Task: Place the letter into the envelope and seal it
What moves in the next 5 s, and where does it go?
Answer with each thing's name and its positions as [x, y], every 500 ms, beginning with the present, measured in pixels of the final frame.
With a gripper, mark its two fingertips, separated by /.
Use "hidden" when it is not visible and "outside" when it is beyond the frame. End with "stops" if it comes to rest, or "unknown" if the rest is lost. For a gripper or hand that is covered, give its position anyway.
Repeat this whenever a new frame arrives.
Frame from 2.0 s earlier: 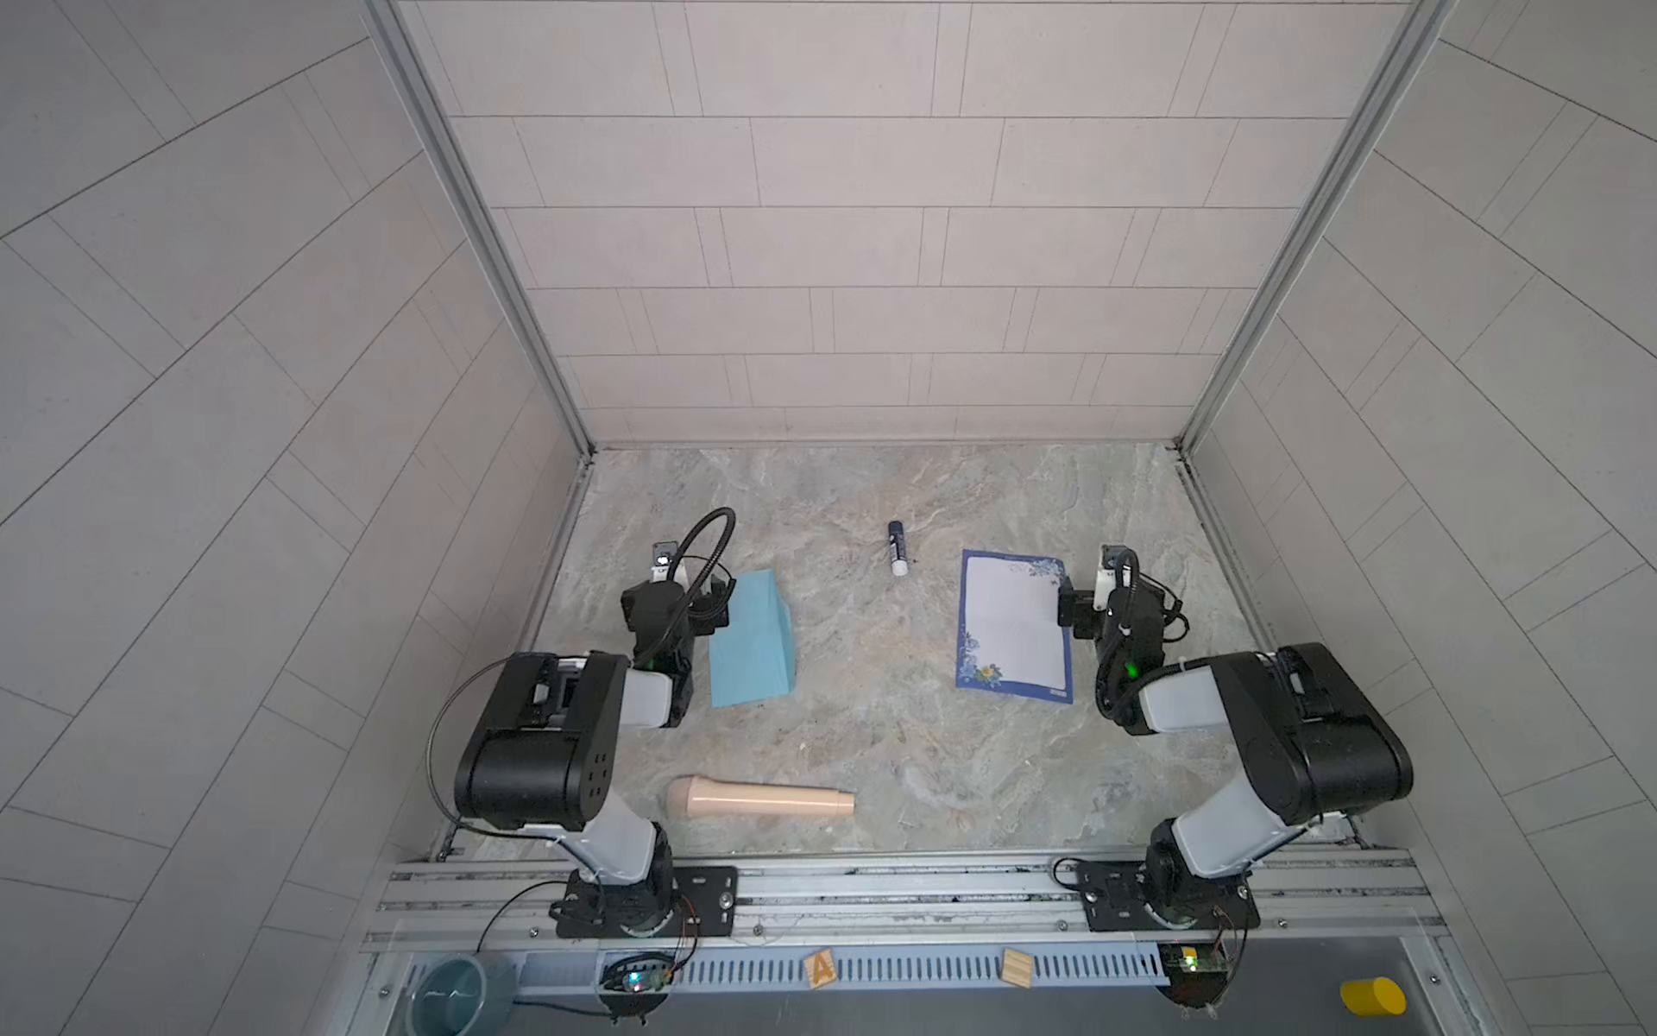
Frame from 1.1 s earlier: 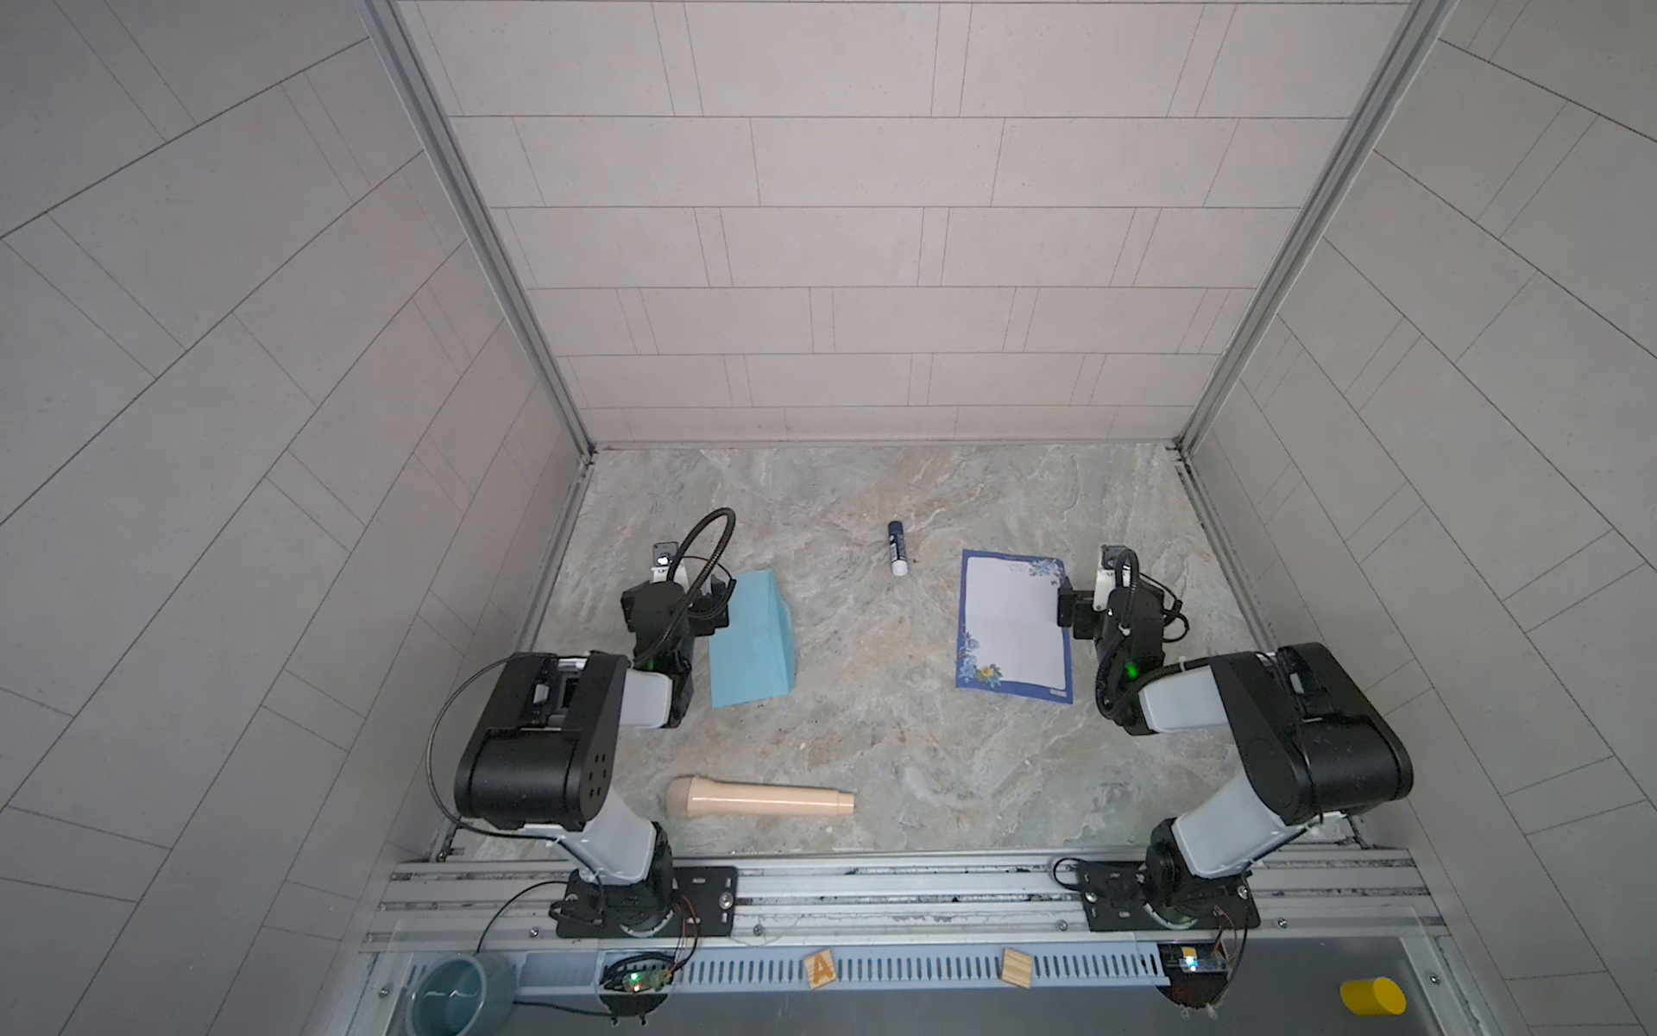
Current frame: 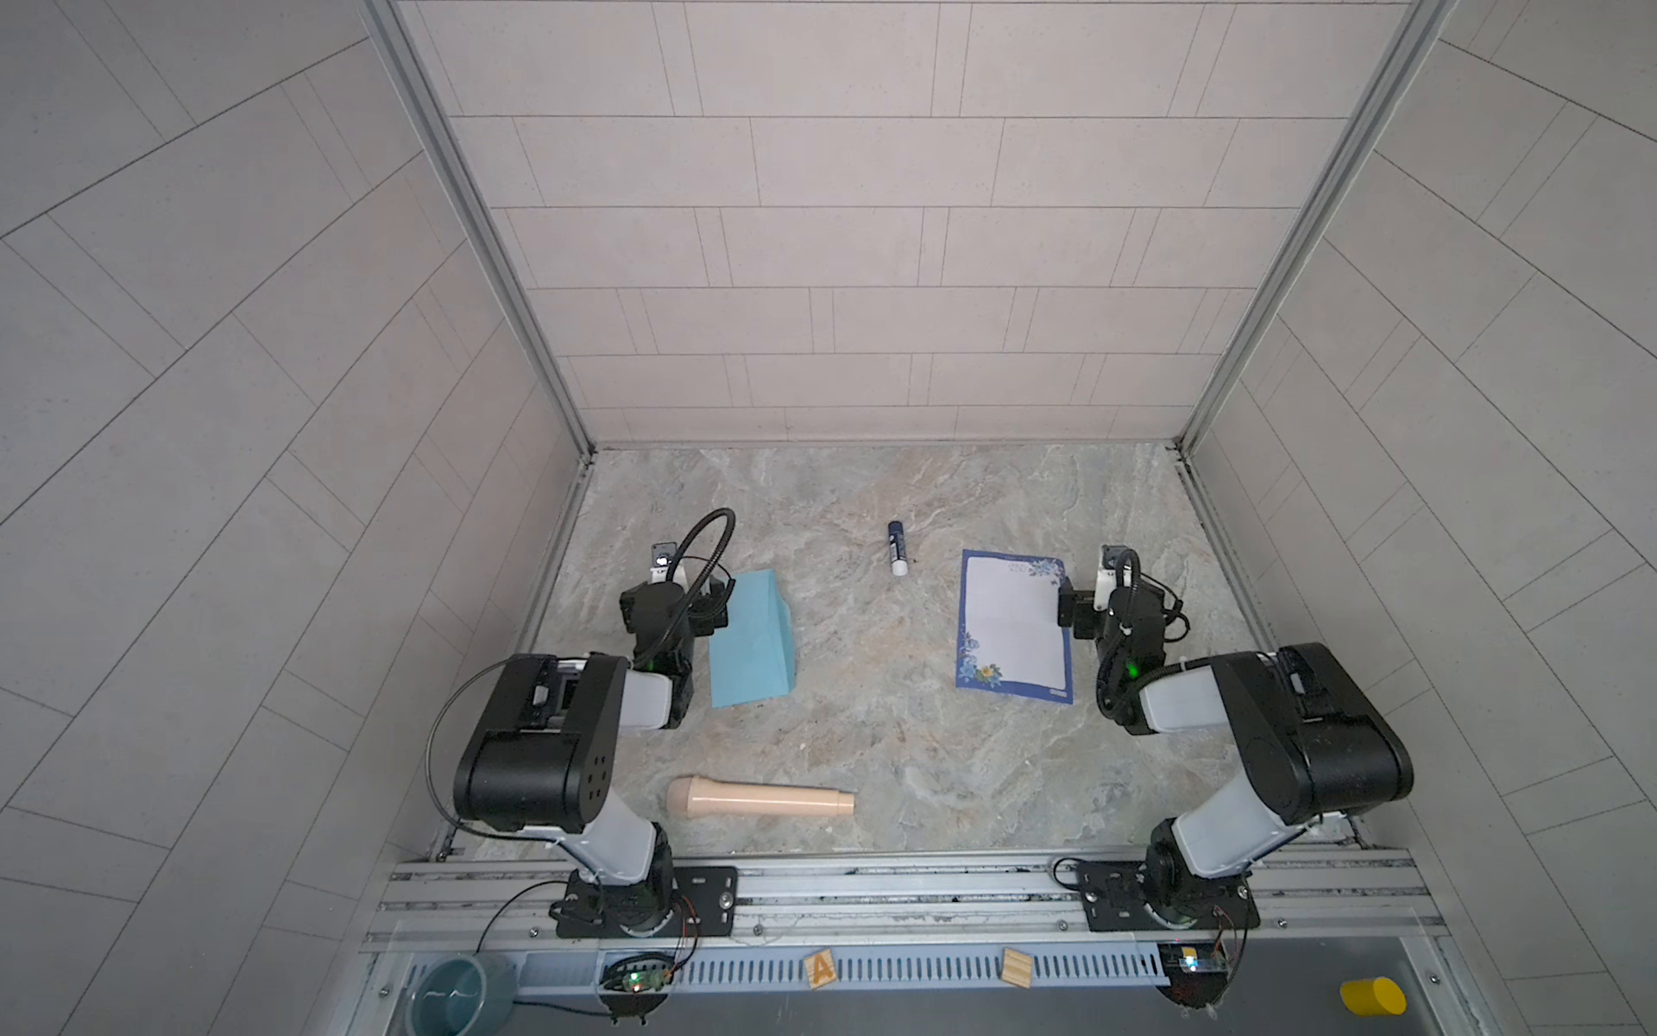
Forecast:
left gripper: [725, 580]/[707, 580] [681, 495]/[616, 495] [733, 541]/[702, 541] [802, 608]/[775, 593] [851, 613]/[819, 593] [909, 617]/[878, 593] [955, 629]/[930, 603] [976, 628]/[956, 602] [977, 635]/[961, 609] stops
right gripper: [1061, 588]/[1077, 585] [1103, 487]/[1165, 487] [1041, 515]/[1080, 510] [1023, 552]/[1056, 540] [1037, 591]/[1068, 573] [1037, 623]/[1074, 607] [1038, 617]/[1072, 597] [1040, 587]/[1074, 564] stops

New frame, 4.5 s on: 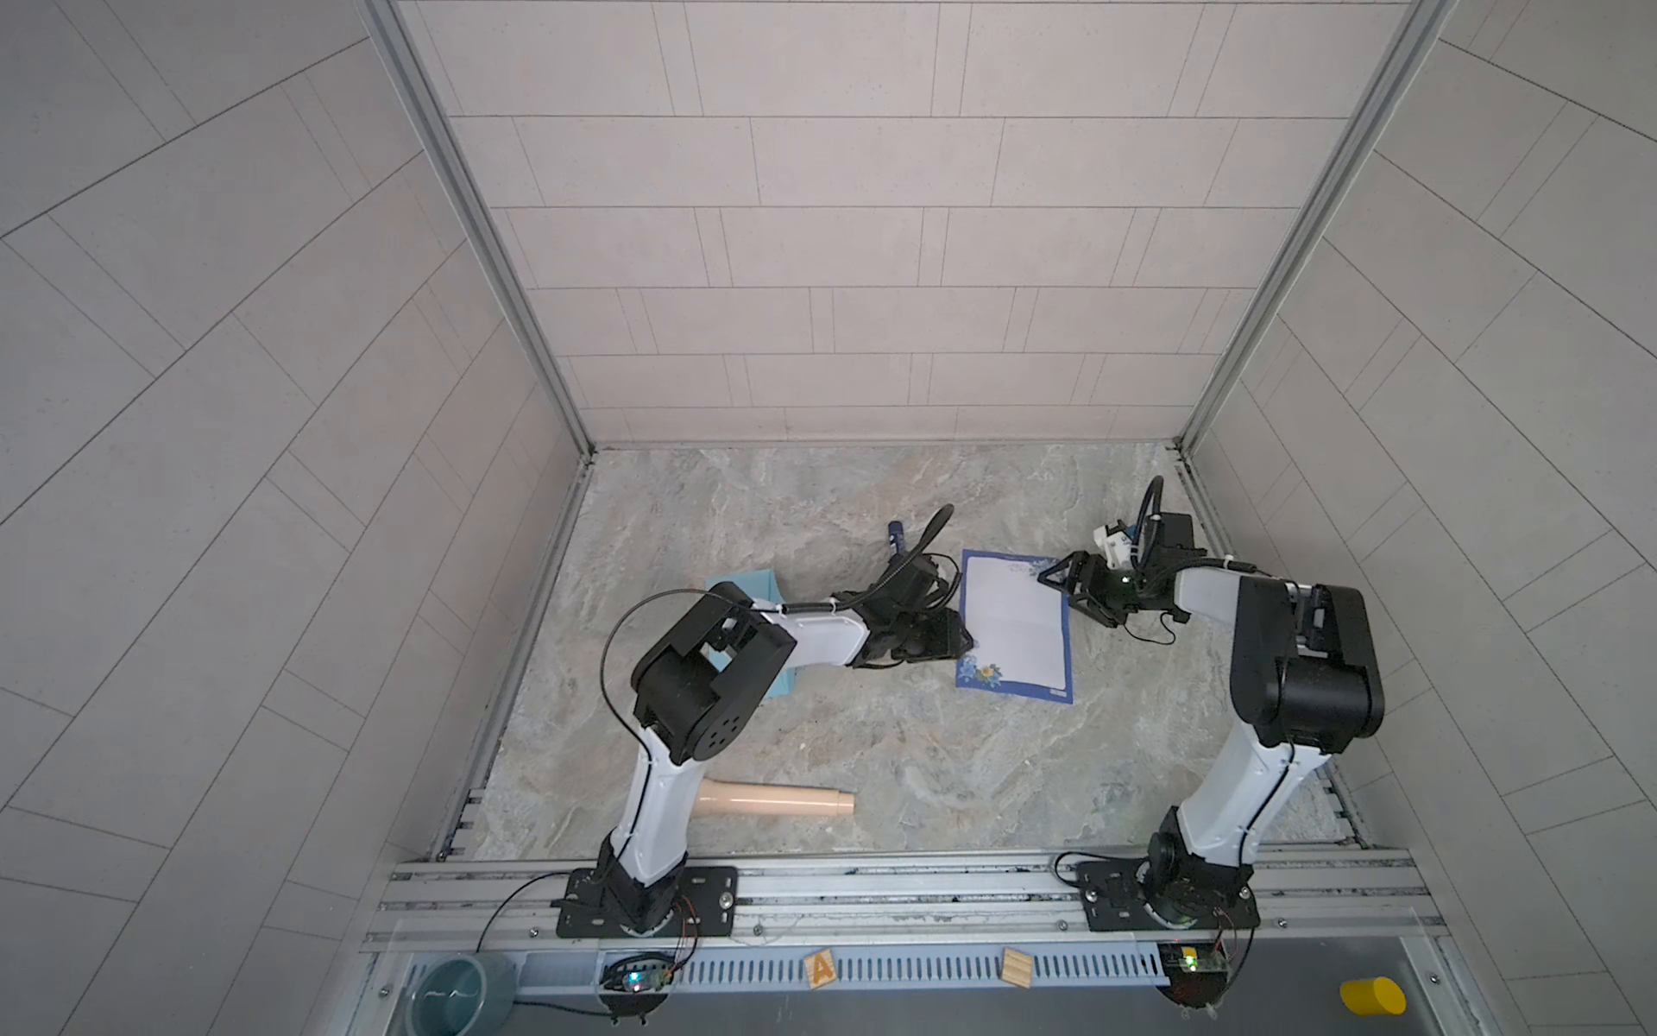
blue-bordered letter: [1015, 624] [1009, 623] [1003, 622] [1004, 620] [1004, 617] [1009, 551] [949, 562] [940, 601] [940, 642] stops
left gripper: [973, 642]/[961, 619] [973, 641]/[962, 618] [973, 640]/[963, 617] [973, 640]/[963, 616] [969, 640]/[959, 616] [935, 579]/[904, 538] [896, 601]/[842, 519] [886, 626]/[843, 551] [881, 650]/[853, 588] [878, 630]/[868, 608] [870, 622]/[867, 614]
right gripper: [1036, 578]/[1072, 554] [1034, 576]/[1068, 559] [1033, 575]/[1065, 564] [1031, 584]/[1047, 576] [1037, 592]/[1045, 584] [1029, 535]/[1033, 527] [981, 541]/[986, 536] [963, 581]/[967, 575] [952, 624]/[955, 616] stops

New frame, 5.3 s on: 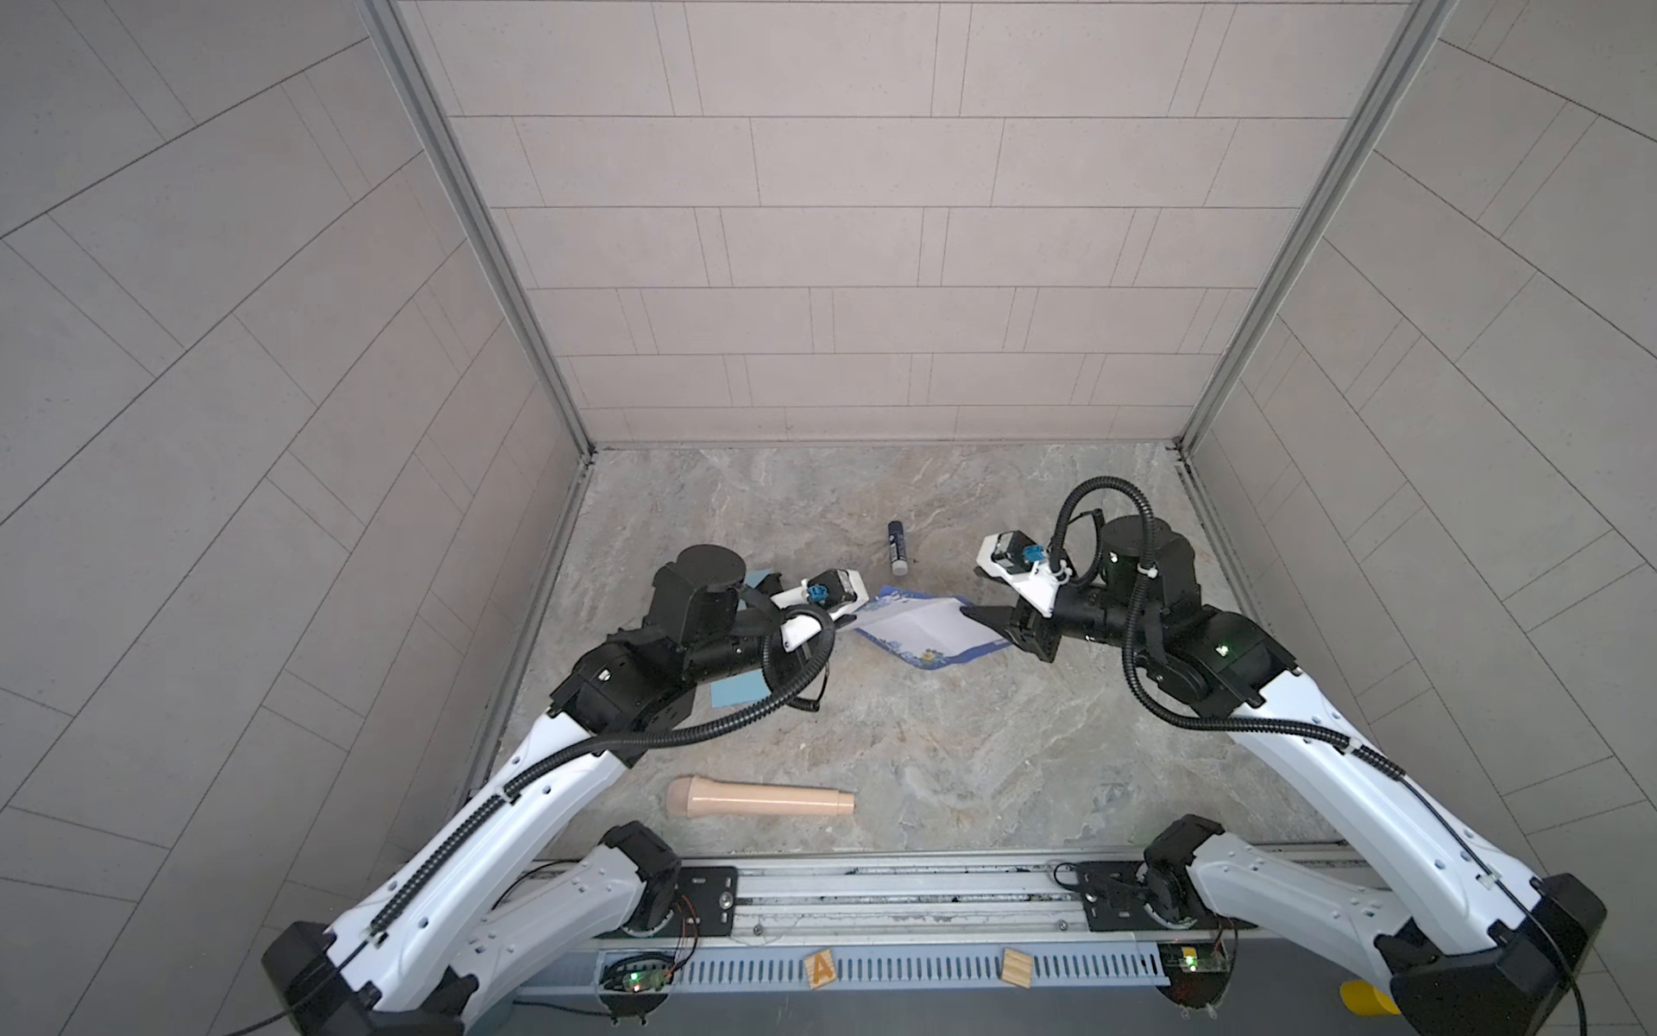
blue-bordered letter: [927, 629] [927, 632] [929, 623] [923, 615] [923, 618] [919, 658] [909, 681] [905, 673] stops
left gripper: [857, 619]/[854, 611] [852, 619]/[849, 611] [854, 617]/[852, 609] [862, 639]/[847, 598] [867, 659]/[839, 589] [875, 661]/[852, 603] [883, 659]/[876, 636] [884, 659]/[881, 652] stops
right gripper: [961, 611]/[963, 606] [955, 616]/[961, 609] [953, 607]/[958, 602] [959, 591]/[964, 586] [963, 587]/[968, 580] [955, 616]/[959, 610] [945, 640]/[948, 635] [941, 642]/[945, 637] [965, 640]/[978, 605] [956, 658]/[971, 599] [936, 662]/[947, 613]

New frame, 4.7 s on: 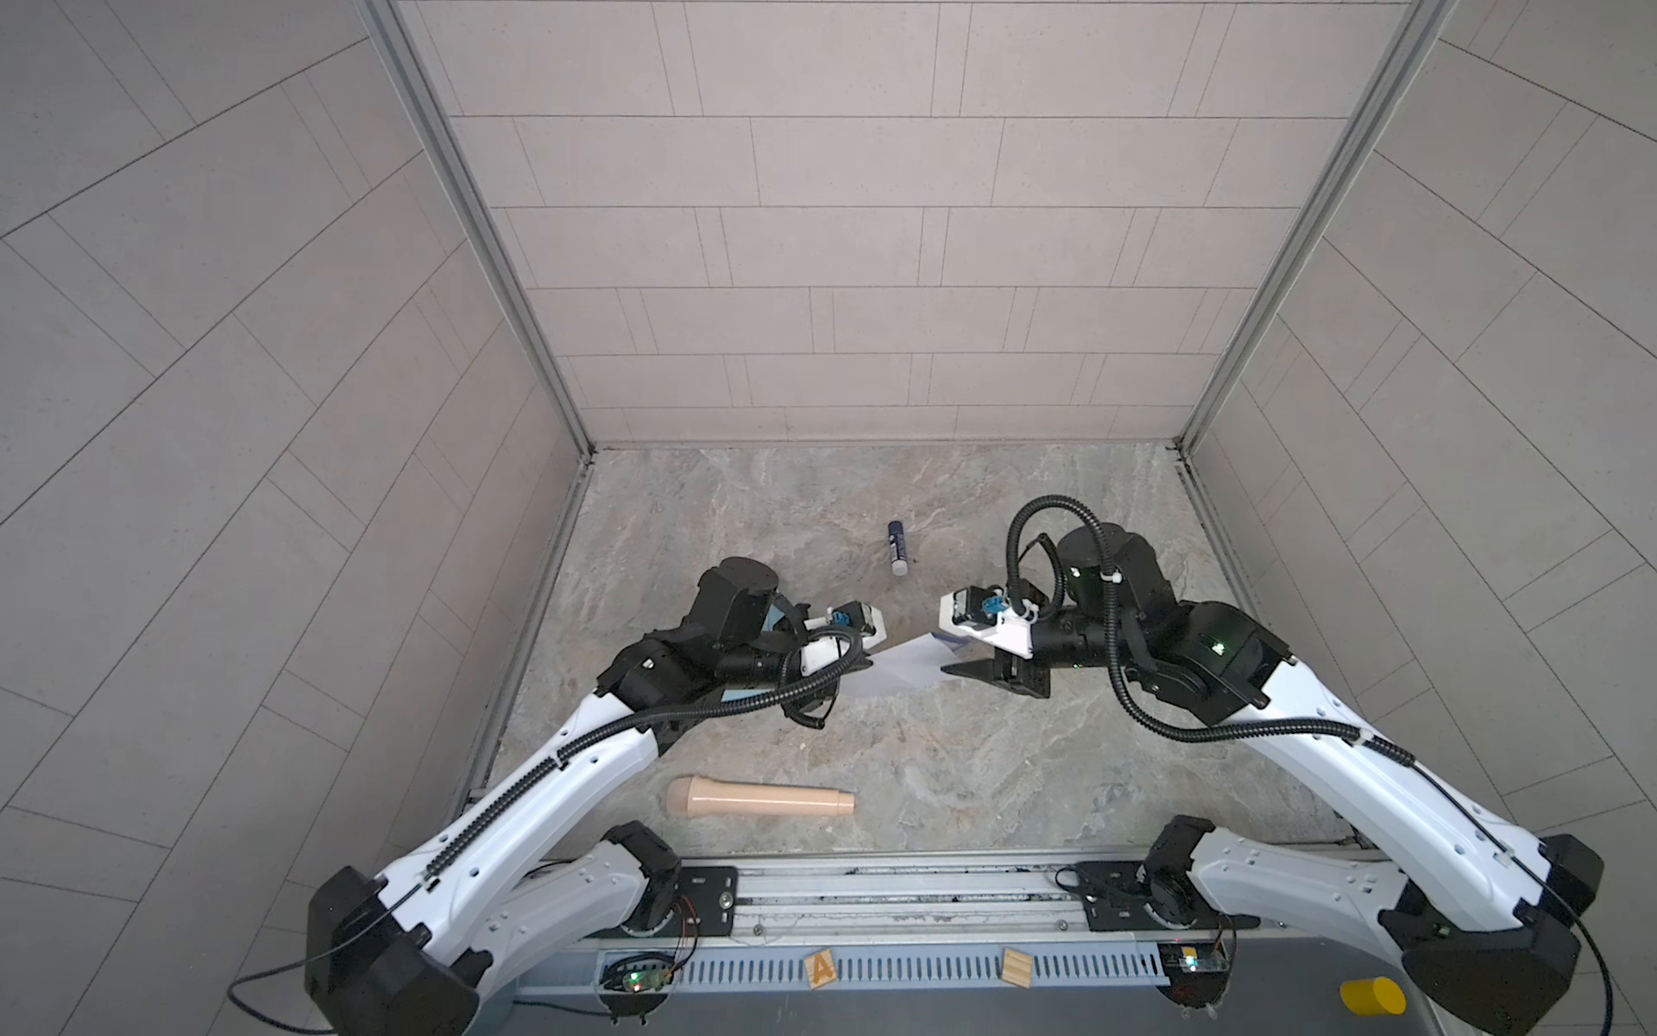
blue-bordered letter: [904, 663] [905, 662] [906, 661] [909, 657] [913, 647] [910, 622] [905, 616] [898, 624] [900, 643] stops
right gripper: [940, 671]/[953, 609] [934, 656]/[943, 616] [928, 640]/[934, 623] [943, 625]/[948, 615] [947, 631]/[961, 595] [952, 644]/[982, 559] [926, 645]/[951, 574] [904, 640]/[913, 605] [897, 629]/[902, 620] stops

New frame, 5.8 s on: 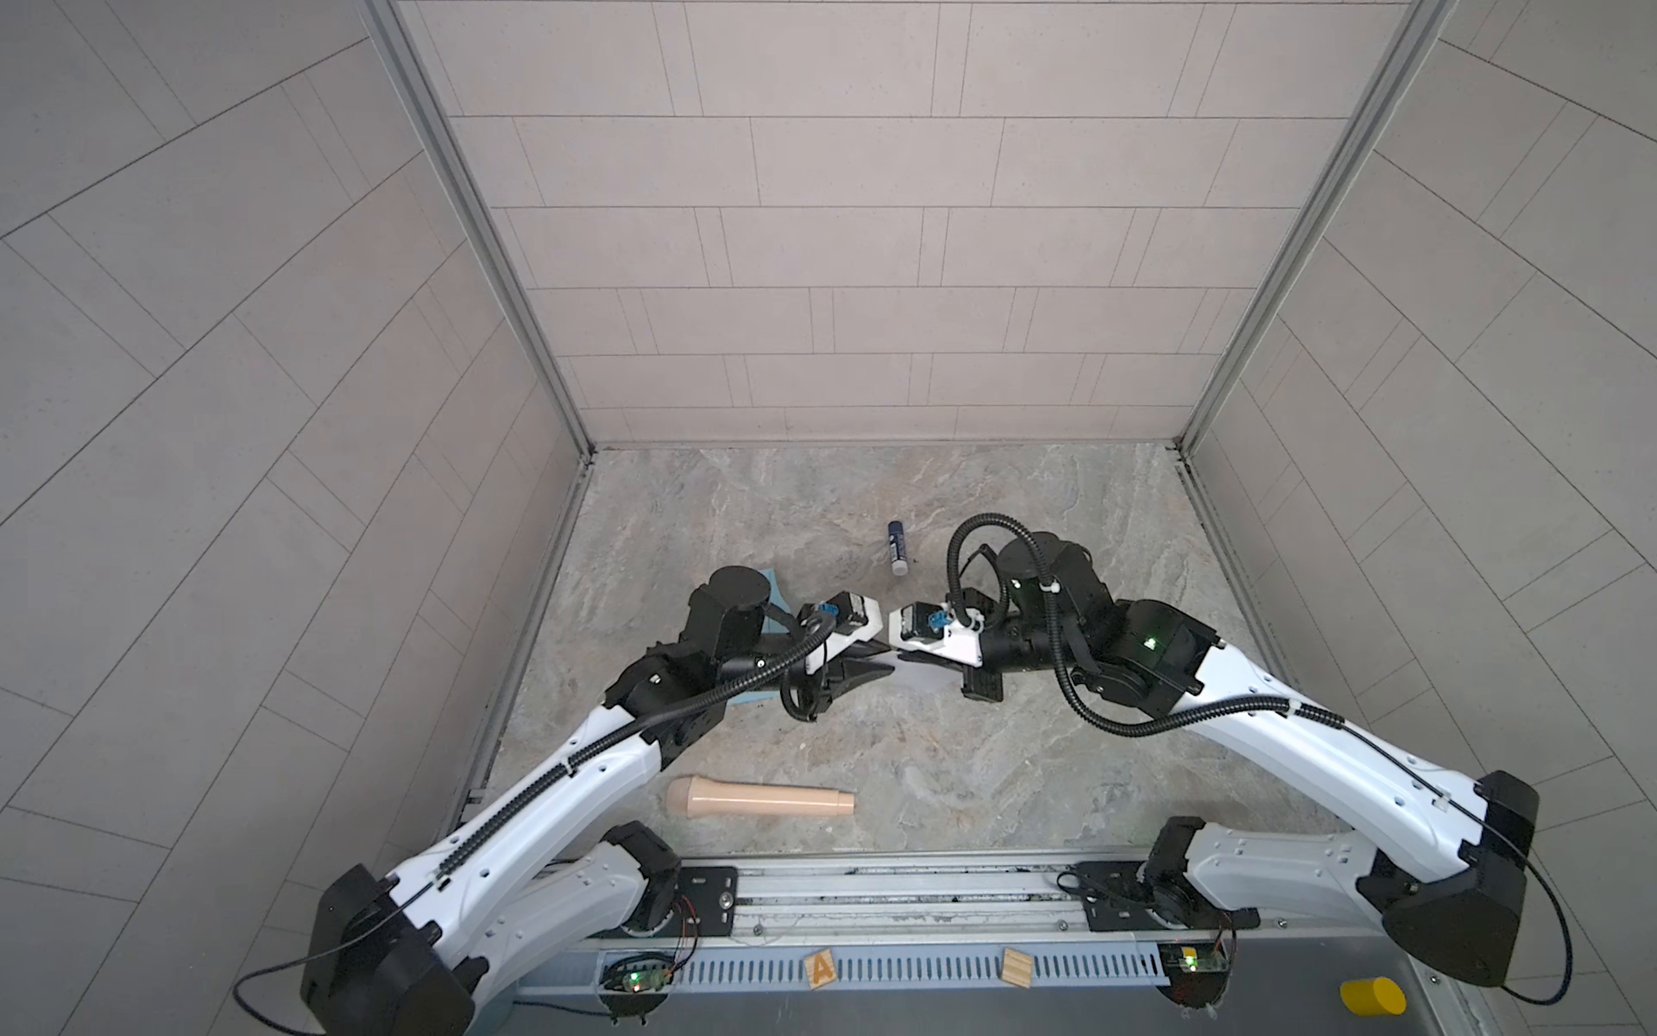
blue-bordered letter: [906, 663] [902, 660] [897, 656] [892, 654] [889, 655] [890, 655] [865, 619] [825, 573] [763, 532] [732, 525] [722, 523]
left gripper: [898, 671]/[886, 640] [893, 664]/[885, 646] [889, 659]/[884, 647] [886, 655]/[883, 647] [883, 655]/[881, 647] [879, 651]/[876, 645] [854, 619]/[850, 614] [818, 577]/[812, 572] [758, 533]/[753, 528] [731, 532]/[724, 528] [722, 531]/[715, 528]
right gripper: [896, 655]/[898, 647] [899, 652]/[901, 644] [903, 646]/[905, 639] [910, 644]/[914, 632] [928, 643]/[932, 631] [947, 642]/[949, 632] [949, 638]/[954, 620] [938, 629]/[950, 601] [887, 608]/[912, 576] [820, 616]/[838, 595] [777, 617]/[790, 597]

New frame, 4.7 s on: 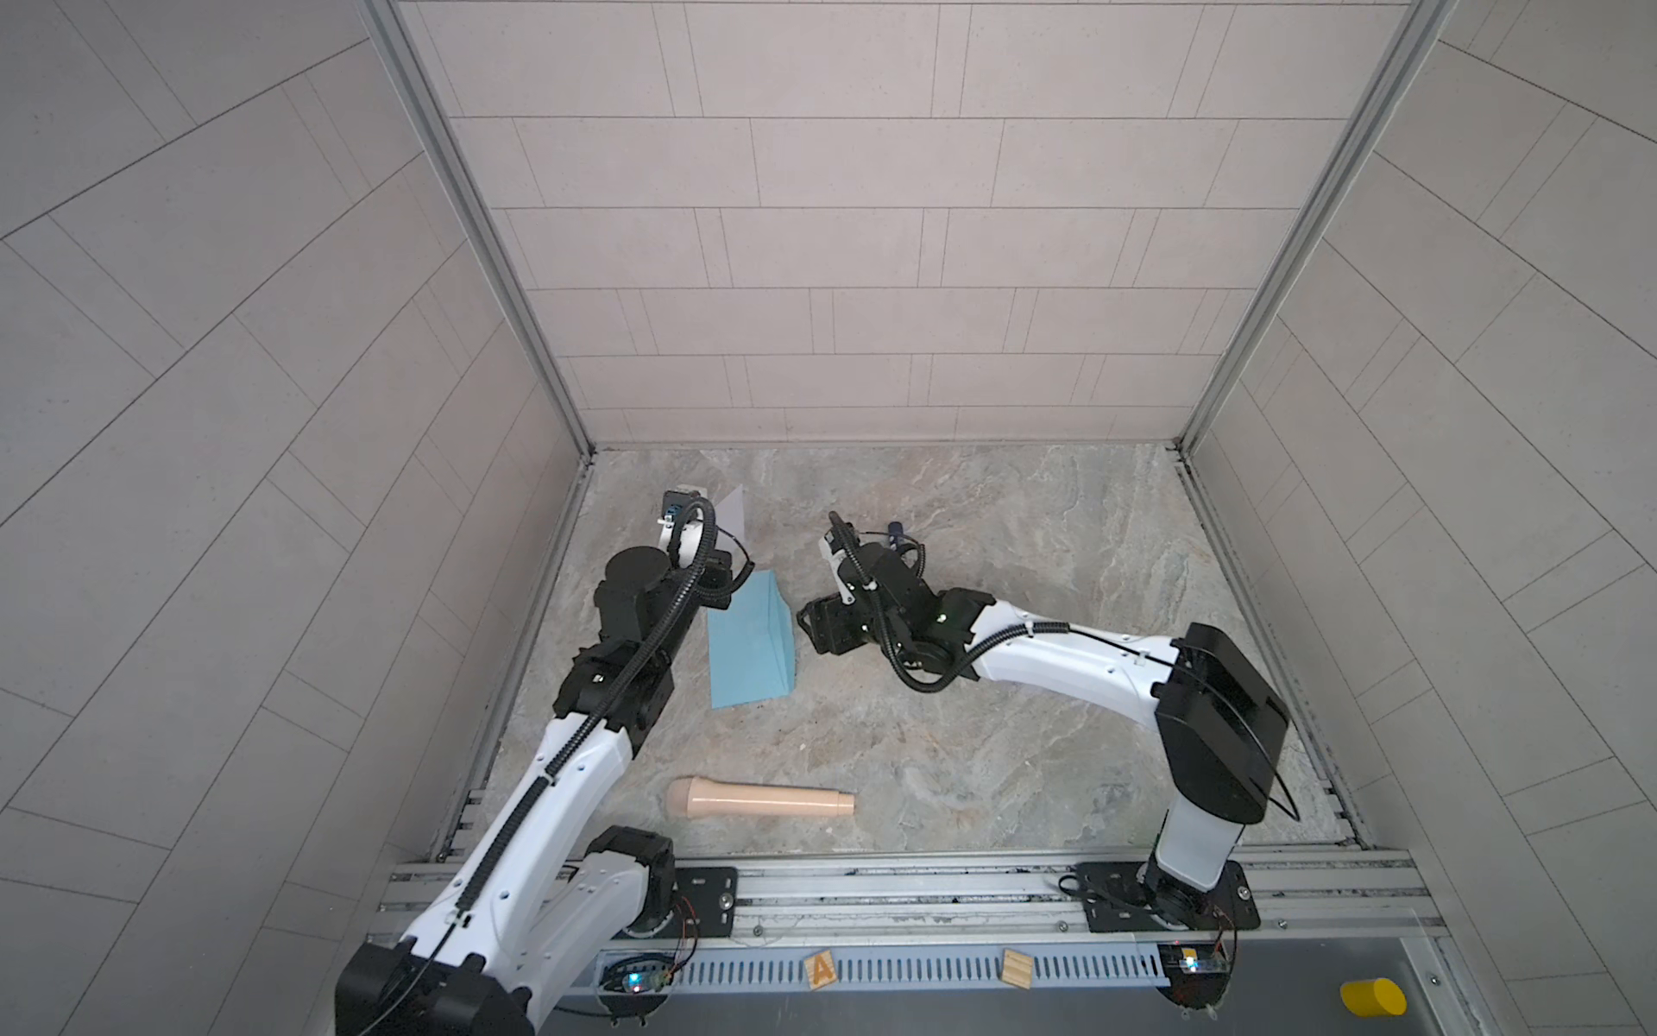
light blue envelope: [751, 637] [751, 637] [751, 637] [756, 637] [814, 579] [870, 601] [908, 631] stops
right gripper: [798, 619]/[813, 601] [766, 616]/[779, 596] [778, 616]/[782, 598] [782, 614]/[784, 603] [823, 551]/[826, 543] [882, 573]/[885, 565] [933, 601]/[935, 593] [951, 620]/[953, 612] [952, 621]/[954, 613] [948, 612]/[950, 604] [940, 614]/[960, 594]

